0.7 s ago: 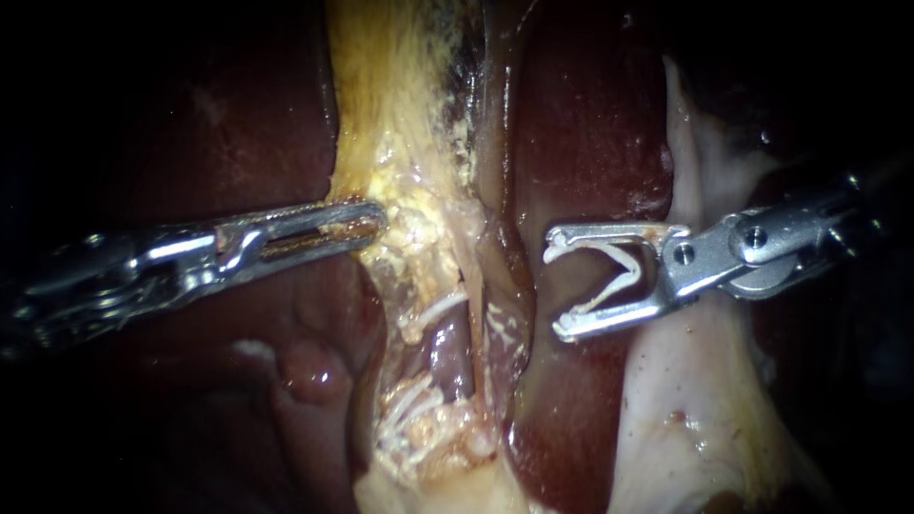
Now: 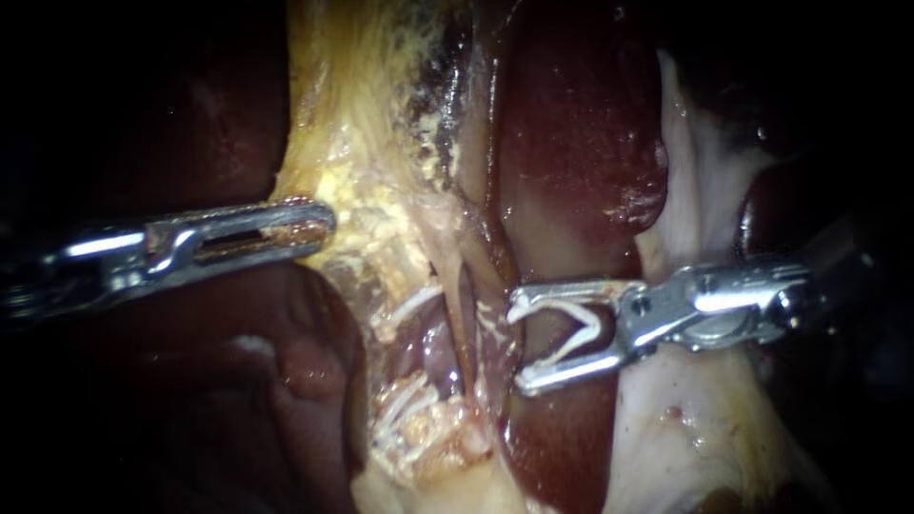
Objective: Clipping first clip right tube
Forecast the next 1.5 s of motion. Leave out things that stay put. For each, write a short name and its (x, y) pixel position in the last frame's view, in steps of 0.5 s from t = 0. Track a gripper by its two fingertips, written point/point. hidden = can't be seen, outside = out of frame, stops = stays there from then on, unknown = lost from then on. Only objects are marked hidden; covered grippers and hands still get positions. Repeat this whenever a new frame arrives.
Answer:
white surgical clip: (558, 334) (508, 368) (470, 380) (483, 367)
left grasper: (334, 221)/(326, 233) (323, 228)/(313, 244) (321, 236)/(310, 254) (321, 236)/(310, 254)
right clip applier: (513, 296)/(518, 385) (463, 332)/(470, 413) (427, 353)/(434, 425) (444, 361)/(440, 384)

